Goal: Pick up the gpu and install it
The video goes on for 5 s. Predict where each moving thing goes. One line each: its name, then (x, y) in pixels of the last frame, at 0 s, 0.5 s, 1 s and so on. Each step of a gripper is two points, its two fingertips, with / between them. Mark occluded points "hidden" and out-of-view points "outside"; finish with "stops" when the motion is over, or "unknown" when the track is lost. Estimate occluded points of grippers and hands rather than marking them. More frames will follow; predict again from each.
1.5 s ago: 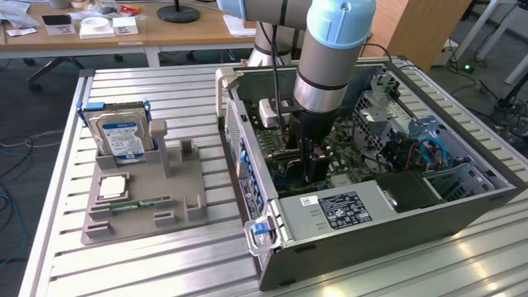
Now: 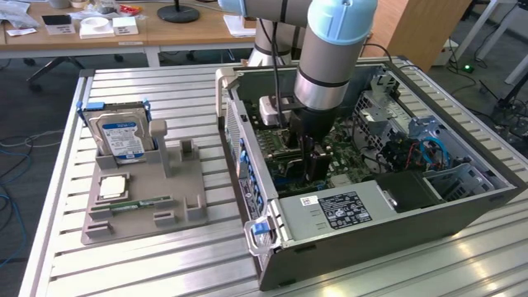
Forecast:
gripper: (293, 149)/(305, 182) (294, 144)/(307, 178) (295, 141)/(308, 175) (295, 138)/(309, 171) (296, 134)/(310, 168) (296, 132)/(310, 166) stops

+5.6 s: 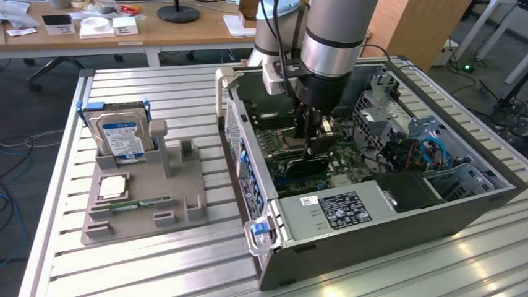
gripper: (298, 137)/(308, 160) (299, 141)/(306, 157) (301, 146)/(304, 153) (302, 149)/(303, 149) (302, 149)/(303, 149) (302, 149)/(303, 149) (302, 149)/(302, 149) (300, 146)/(300, 147) (299, 147)/(300, 147) stops

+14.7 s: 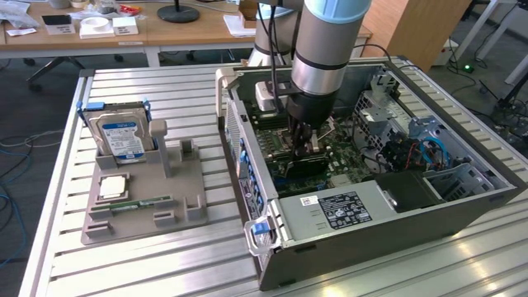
gripper: (295, 159)/(295, 159) (295, 159)/(295, 160) (295, 159)/(295, 160) (295, 159)/(295, 160) (295, 158)/(295, 159) (296, 156)/(296, 156) (297, 152)/(297, 152) (298, 148)/(298, 149) (300, 145)/(300, 145) (301, 141)/(301, 141) (303, 136)/(303, 136)

